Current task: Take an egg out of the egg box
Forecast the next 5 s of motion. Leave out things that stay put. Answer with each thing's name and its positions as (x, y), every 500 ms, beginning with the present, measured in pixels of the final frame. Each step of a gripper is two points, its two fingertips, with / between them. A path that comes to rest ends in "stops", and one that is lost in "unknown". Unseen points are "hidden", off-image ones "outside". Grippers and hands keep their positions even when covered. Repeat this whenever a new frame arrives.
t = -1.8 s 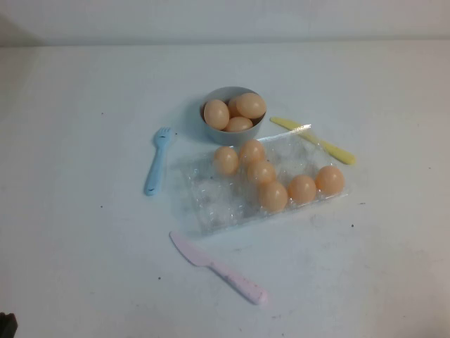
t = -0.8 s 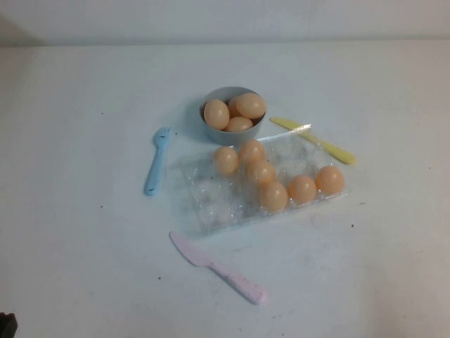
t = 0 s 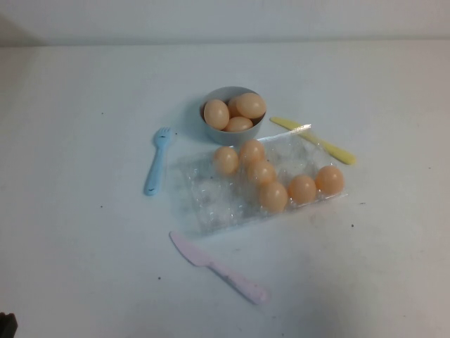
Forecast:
brown egg: (330, 180) (330, 180) (330, 180) (330, 180) (329, 181) (329, 181) (327, 162) (307, 109) (250, 60) (229, 61) (229, 74)
robot's right gripper: outside outside (347, 150)/(367, 137) (322, 181)/(344, 163) (320, 180)/(341, 162) (320, 186)/(338, 171) (322, 178)/(337, 166) (307, 118)/(323, 106) (245, 50)/(262, 41) (218, 70)/(233, 60) (223, 71)/(237, 60)

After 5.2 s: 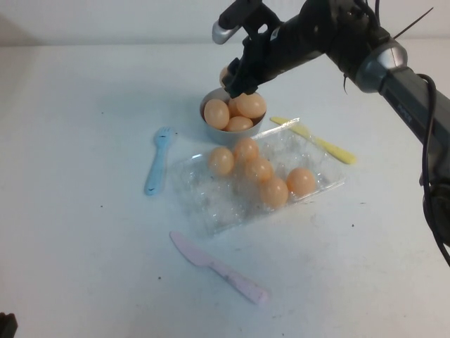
brown egg: (233, 79) (265, 70) (241, 79) (236, 85) (233, 86) (232, 88) (233, 89) (232, 86) stops
robot's right gripper: (228, 83)/(241, 71) (259, 76)/(273, 66) (233, 75)/(246, 66) (233, 89)/(246, 79) (231, 91)/(248, 78) (268, 55)/(269, 55) outside outside outside outside outside

